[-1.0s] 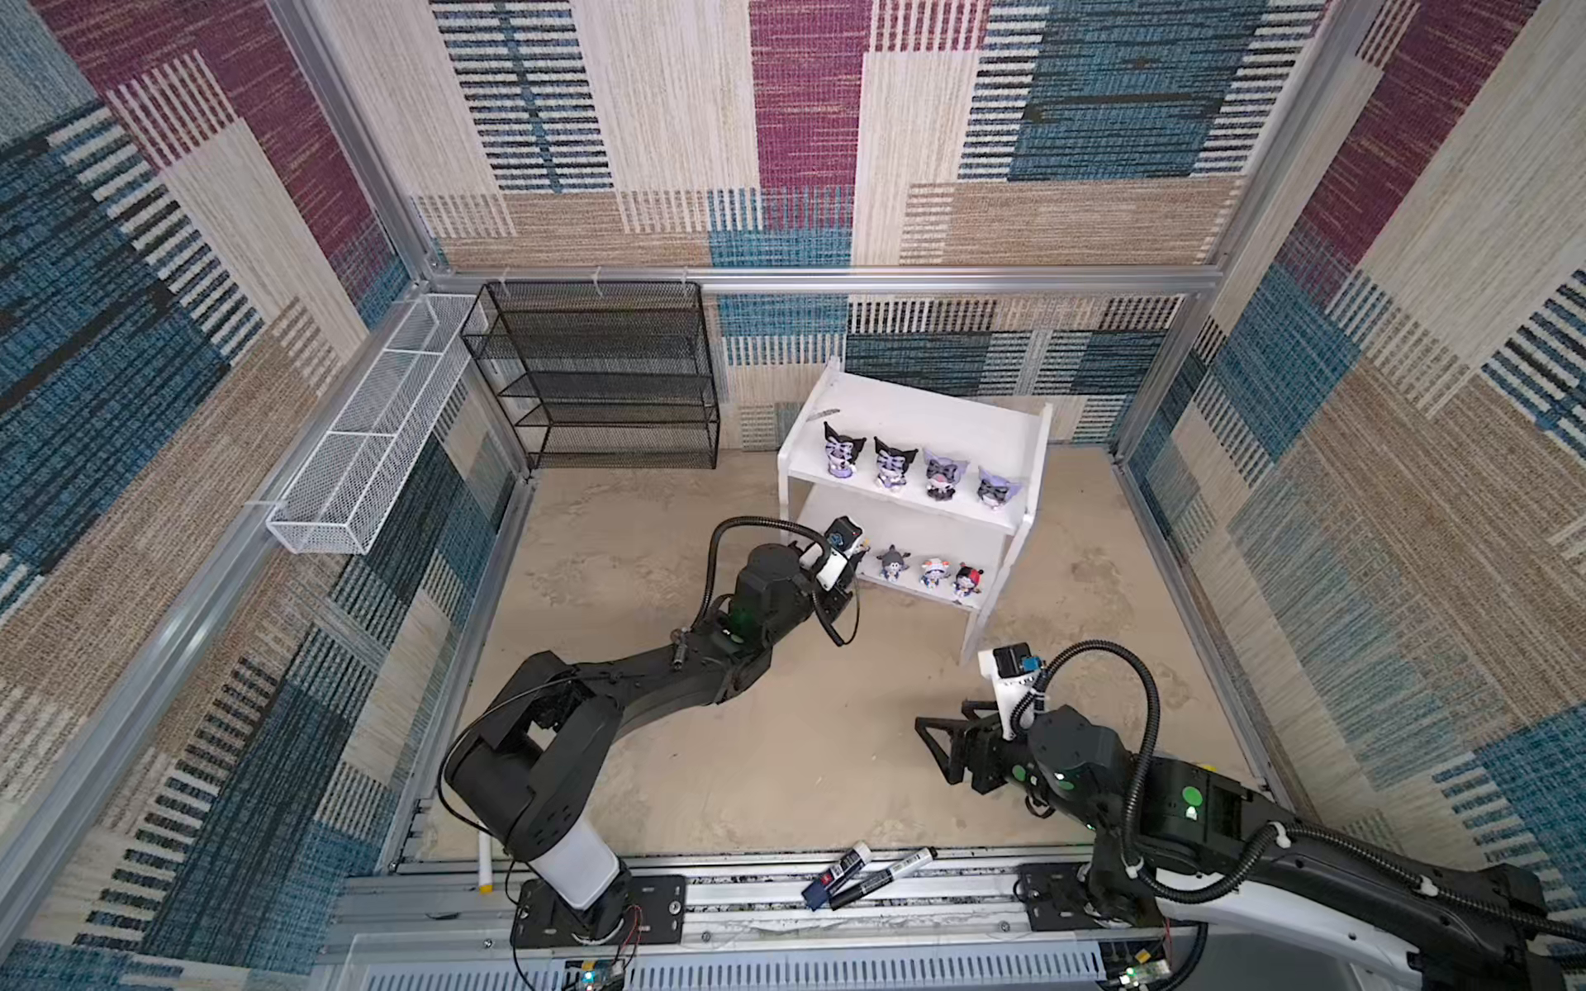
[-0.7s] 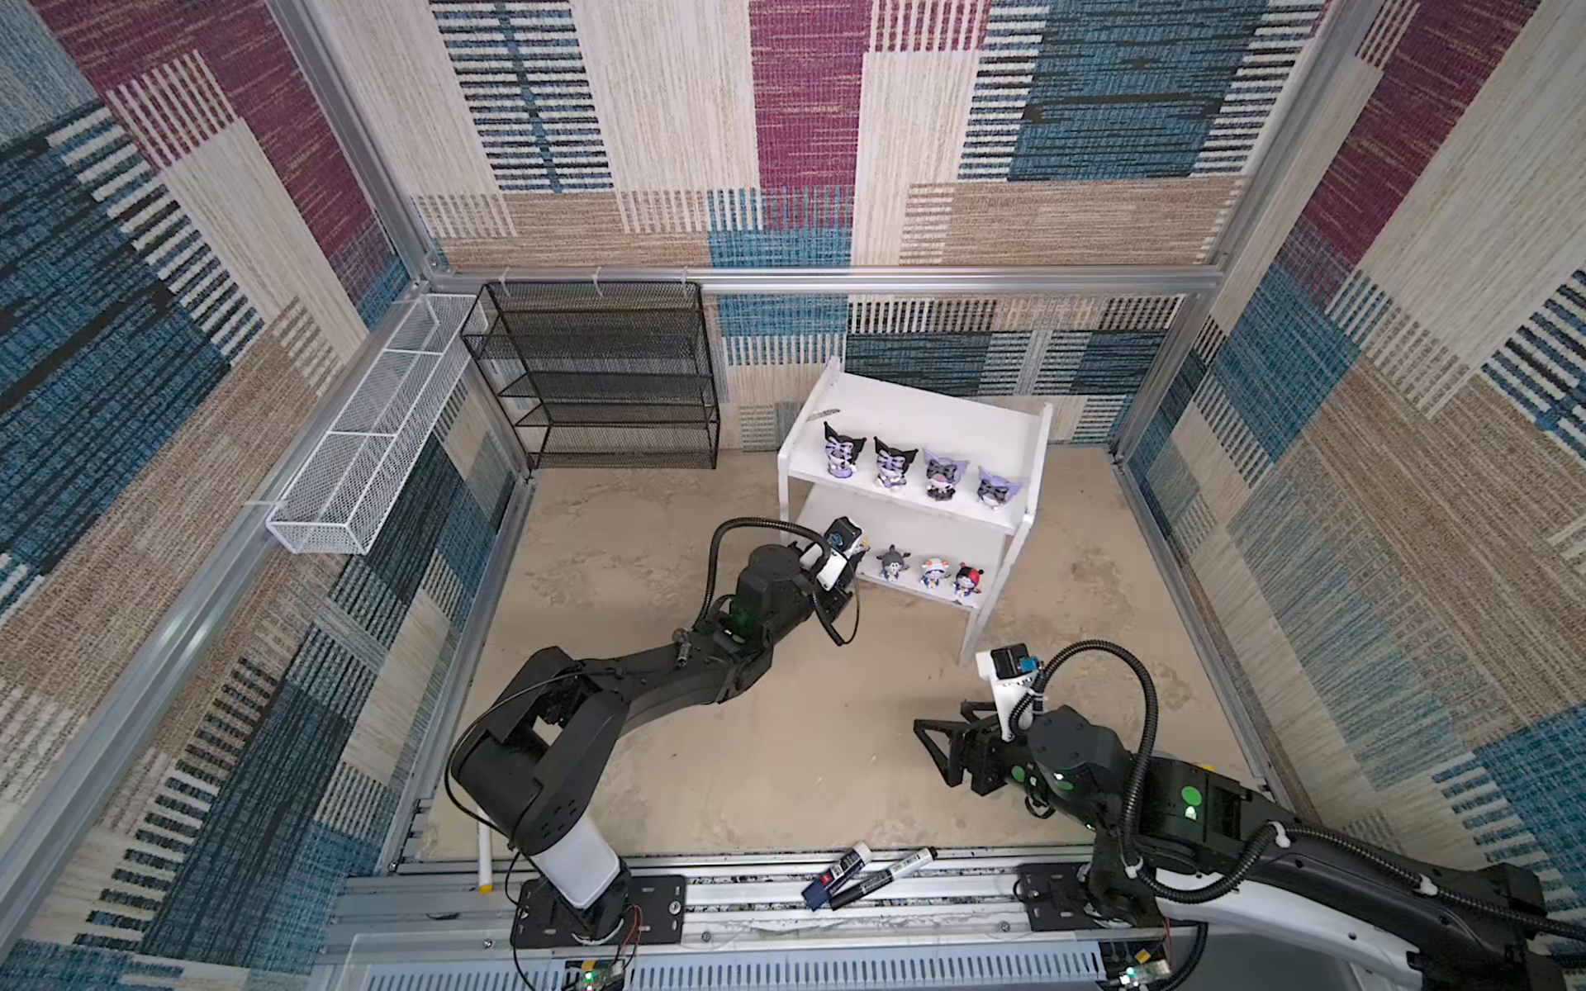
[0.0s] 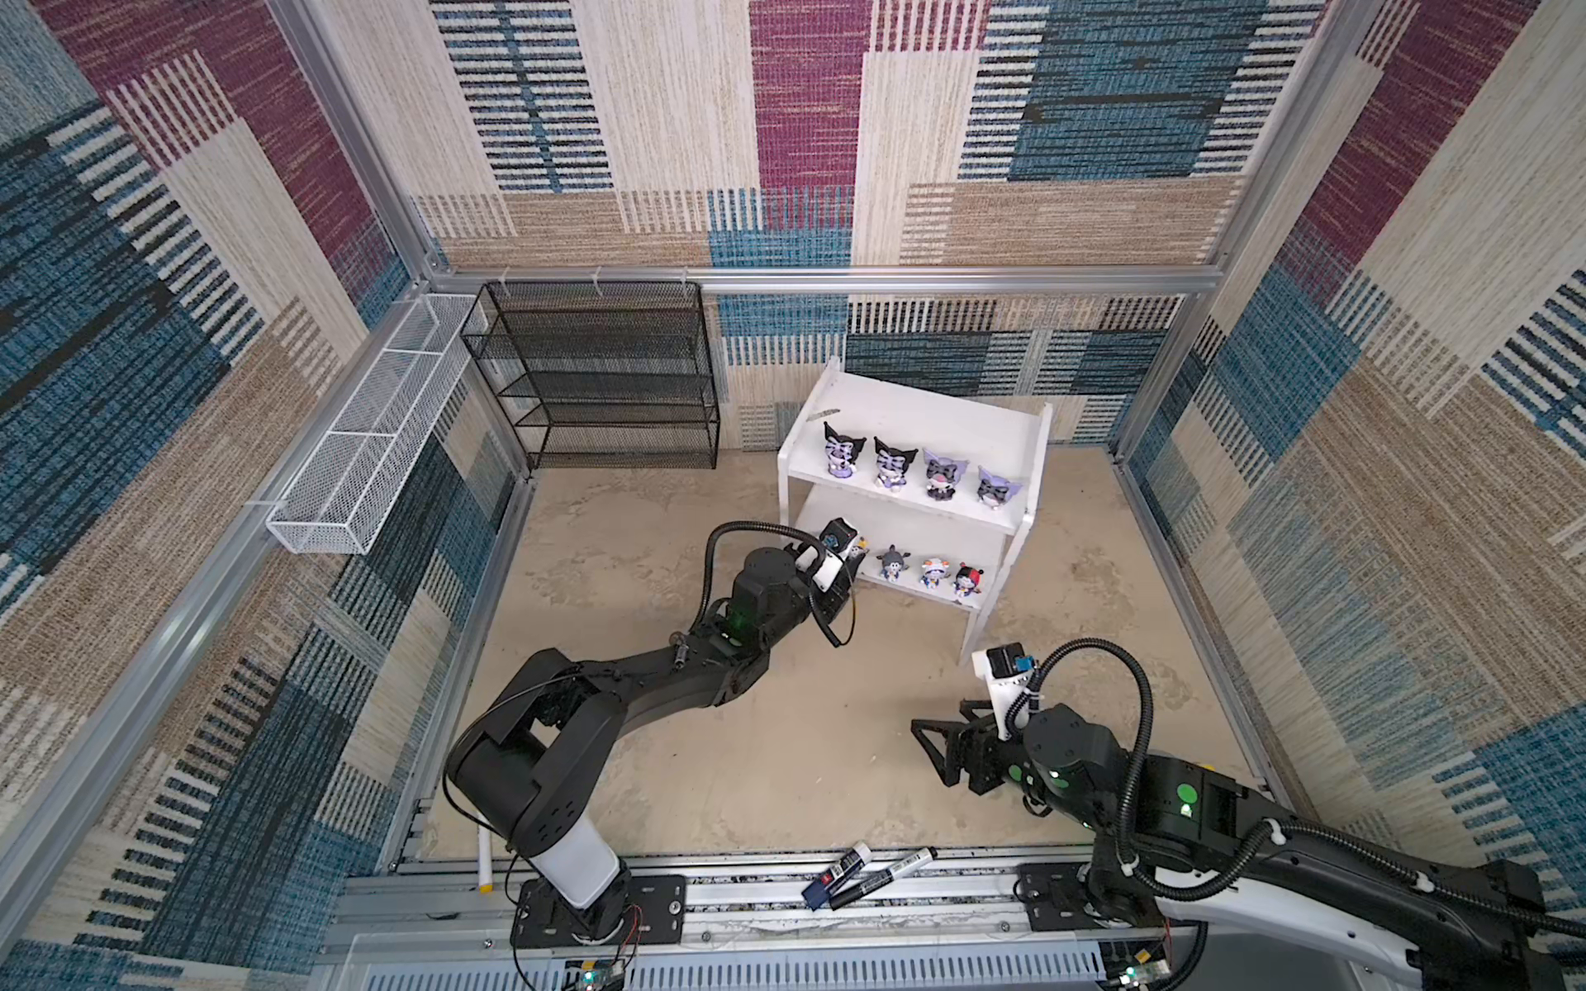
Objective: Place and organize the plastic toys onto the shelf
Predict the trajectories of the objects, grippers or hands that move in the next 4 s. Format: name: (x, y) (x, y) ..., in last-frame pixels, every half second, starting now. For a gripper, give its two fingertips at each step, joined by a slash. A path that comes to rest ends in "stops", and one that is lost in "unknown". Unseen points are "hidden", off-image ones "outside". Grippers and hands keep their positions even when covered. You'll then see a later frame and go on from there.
robot's left gripper: (842, 539)/(862, 556) (818, 532)/(858, 564) (754, 568)/(817, 605) (693, 601)/(762, 622) (635, 614)/(709, 622) (604, 618)/(672, 619) (601, 633)/(666, 631) (619, 603)/(681, 611) (601, 593)/(663, 594)
robot's right gripper: (913, 726)/(959, 708) (910, 717)/(969, 705) (977, 694)/(1049, 716) (1035, 658)/(1102, 698) (1036, 590)/(1095, 620) (1036, 586)/(1096, 607) (1044, 573)/(1108, 587) stops

